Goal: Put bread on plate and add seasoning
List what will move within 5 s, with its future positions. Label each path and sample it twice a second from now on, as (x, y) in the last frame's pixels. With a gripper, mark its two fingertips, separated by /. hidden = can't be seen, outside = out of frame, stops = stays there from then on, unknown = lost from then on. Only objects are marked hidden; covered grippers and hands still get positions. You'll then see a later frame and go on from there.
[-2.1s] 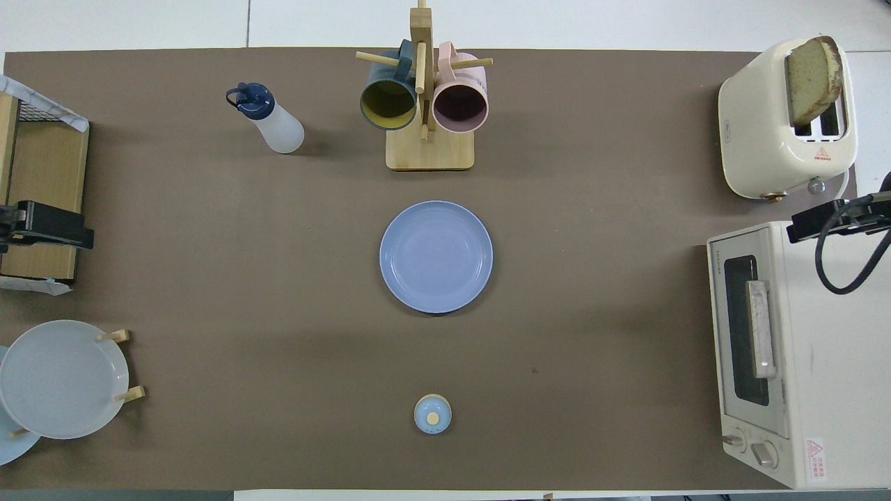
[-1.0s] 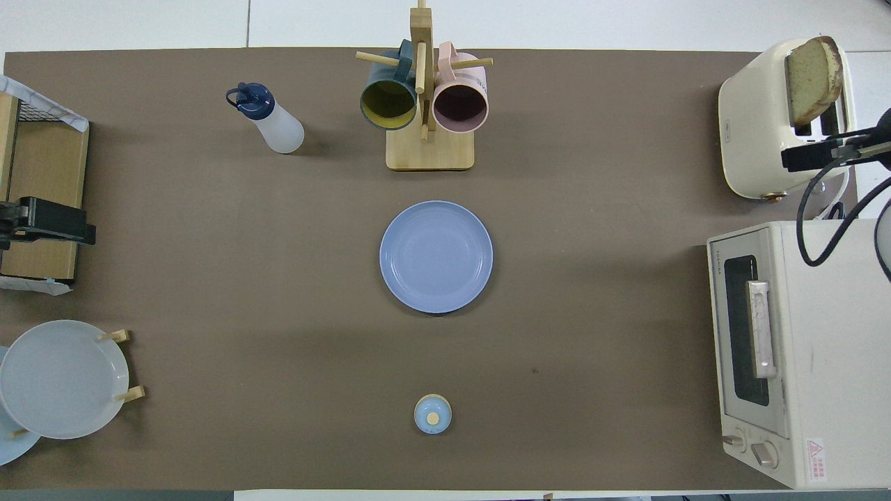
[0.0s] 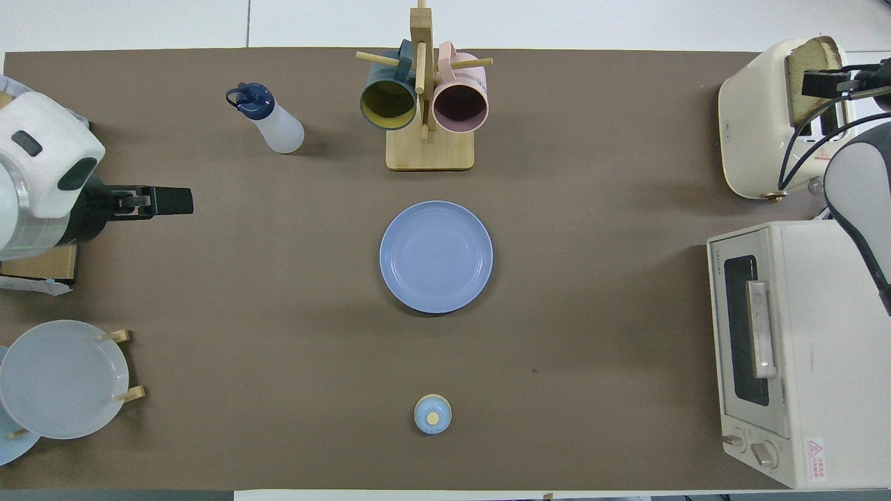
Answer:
slice of bread: (813, 84) (813, 84) (813, 83) (816, 82) (739, 110) (609, 158) (482, 192) (426, 227) (433, 238) (434, 244) (442, 246)
robot's left gripper: (180, 199)/(107, 203) (228, 203)/(160, 203) (259, 209)/(199, 205) (284, 202)/(230, 199) (296, 192)/(245, 189) (305, 178)/(256, 176) (303, 161)/(254, 161) (297, 137)/(248, 138) (296, 120)/(246, 120) stops
robot's right gripper: (884, 60)/(812, 72) (875, 74)/(811, 79) (850, 79)/(815, 82) (836, 82)/(828, 83) (800, 105)/(795, 106) (638, 145)/(633, 146) (486, 189)/(481, 189) (431, 227)/(426, 227) (441, 238)/(437, 238) (446, 253)/(442, 253) (468, 248)/(434, 248)

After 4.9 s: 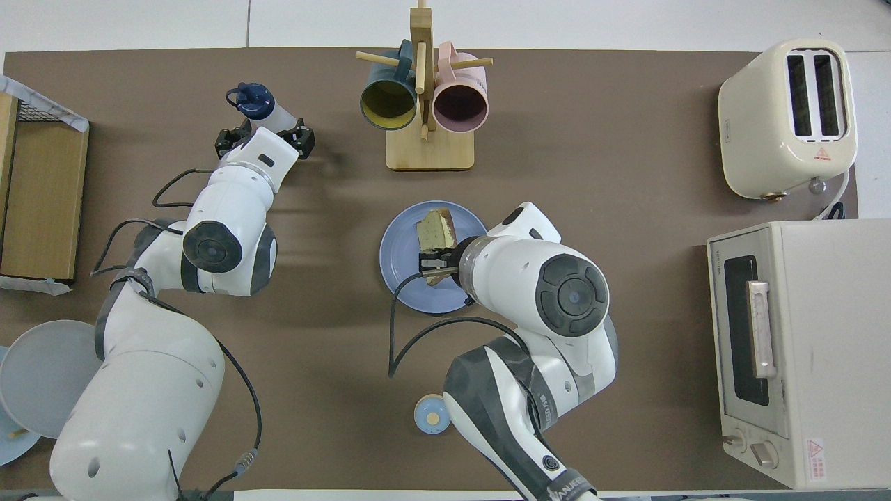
slice of bread: (437, 246) (458, 245) (458, 246) (459, 246) (459, 246) (459, 246) (459, 246) hidden (459, 246) stops
seasoning bottle with blue cap: (270, 118) (263, 114) (249, 101) (234, 95) (227, 139) (248, 197) (304, 272) (315, 293) stops
robot's left gripper: (298, 119)/(250, 120) (279, 111)/(250, 112) (268, 95)/(242, 96) (251, 104)/(223, 98) (238, 168)/(213, 150) (255, 252)/(240, 224) (298, 300)/(293, 269) (296, 320)/(294, 288) stops
robot's right gripper: (459, 251)/(435, 252) (491, 235)/(437, 234) (495, 234)/(441, 234) (502, 242)/(443, 244) (538, 257)/(470, 247) (494, 280)/(430, 247) (456, 278)/(395, 234) (381, 294)/(341, 266) (356, 305)/(325, 283) (354, 303)/(327, 284) (355, 296)/(334, 282)

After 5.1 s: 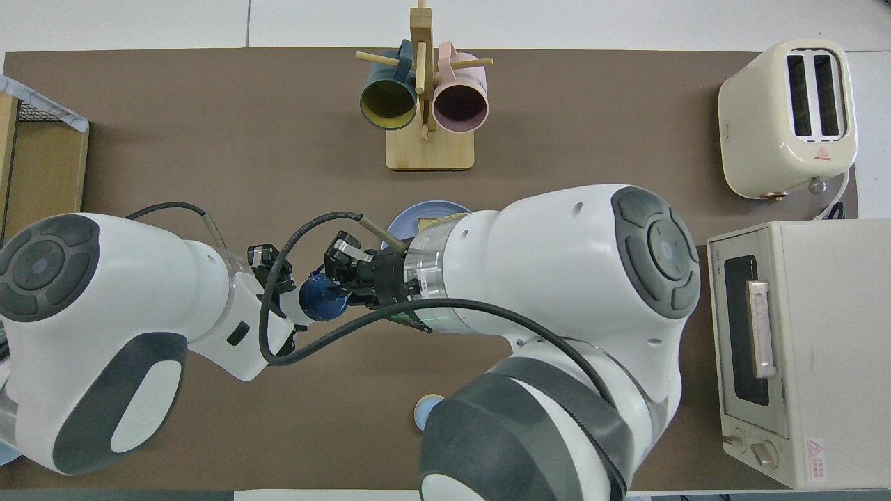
seasoning bottle with blue cap: (315, 298) (315, 298) (308, 289) (312, 287) (315, 298) (311, 298) (306, 281) (315, 269) hidden (356, 289) (361, 284)
robot's left gripper: (298, 324)/(296, 291) (297, 323)/(296, 291) (296, 319)/(294, 287) (298, 314)/(296, 281) (299, 322)/(298, 290) (296, 324)/(295, 292) (278, 305)/(273, 273) (286, 290)/(279, 259) (337, 295)/(332, 265) (352, 304)/(350, 276) (337, 304)/(335, 276)
robot's right gripper: (354, 295)/(336, 283) (349, 291)/(340, 285) (350, 279)/(342, 272) (359, 266)/(352, 258) (382, 227)/(378, 220) (402, 239)/(379, 207) (547, 252)/(484, 227) (727, 208)/(660, 211) (785, 212)/(715, 221) (799, 220)/(730, 228) (813, 226)/(743, 232)

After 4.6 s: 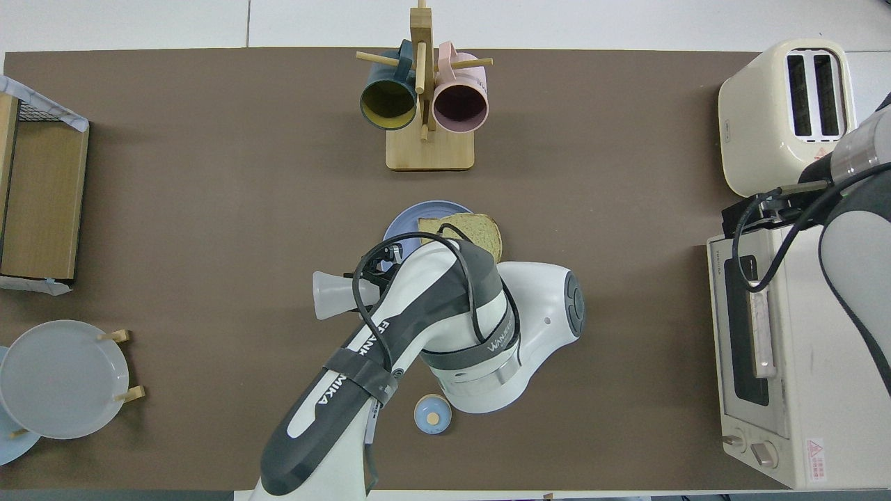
seasoning bottle with blue cap: (356, 289) (362, 283) (369, 276) (373, 261) (362, 241) (372, 243) (352, 226) (364, 231) (357, 241) (306, 231) (301, 146)
robot's left gripper: (347, 303)/(345, 274) (345, 302)/(344, 274) (359, 288)/(360, 260) (362, 266)/(369, 239) (338, 238)/(346, 211) (371, 257)/(382, 231) (325, 221)/(333, 195) (361, 245)/(371, 220) (338, 247)/(342, 218) (291, 235)/(283, 204) (271, 205)/(248, 180)
robot's right gripper: (798, 222)/(728, 229) (818, 226)/(747, 230) (823, 220)/(751, 225) stops

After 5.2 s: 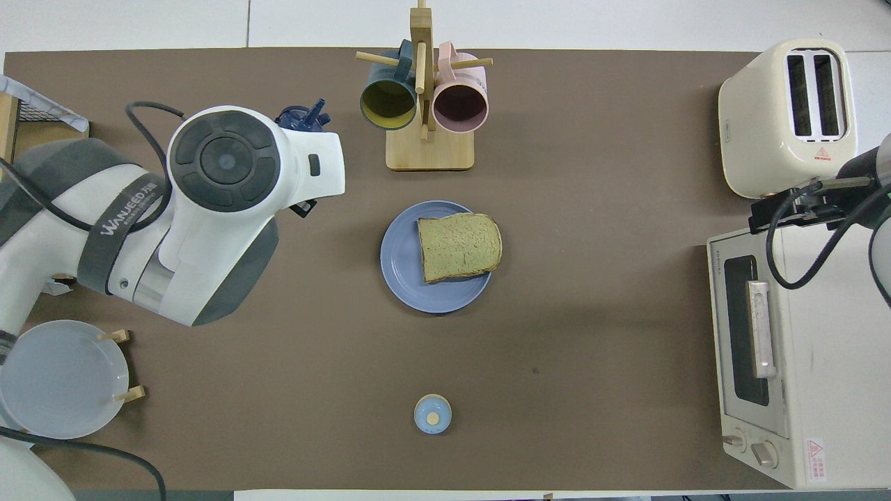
seasoning bottle with blue cap: (301, 146) (270, 127) (249, 125) (258, 129) (270, 120) stops
robot's left gripper: (280, 187)/(254, 166) (288, 152)/(259, 145) (270, 132)/(242, 128) (276, 134)/(250, 130) (290, 124)/(266, 118) (290, 124)/(267, 118) (292, 132)/(256, 124) (296, 145)/(248, 135) (288, 162)/(238, 153) (326, 209)/(276, 198) (346, 223)/(289, 216)

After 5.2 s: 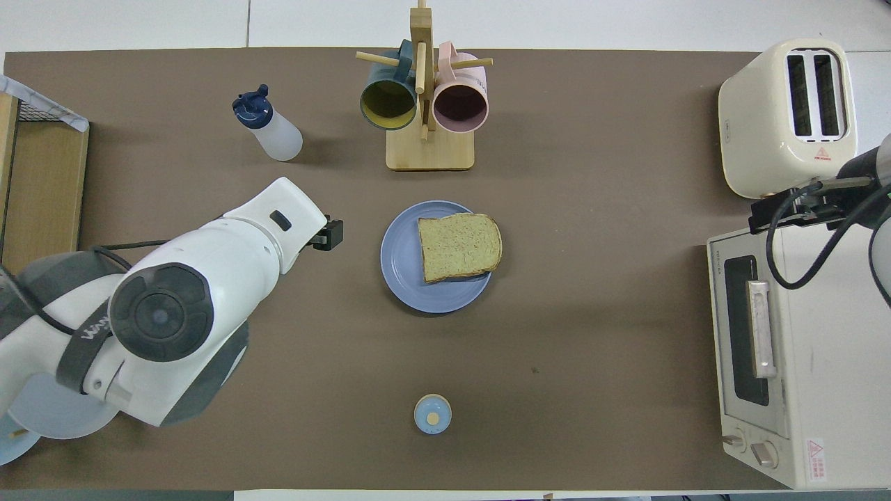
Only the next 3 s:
robot's left gripper: (318, 219)/(255, 216) (221, 231)/(144, 225) (79, 246)/(1, 234) (48, 258)/outside (78, 252)/outside (57, 217)/outside (75, 228)/outside

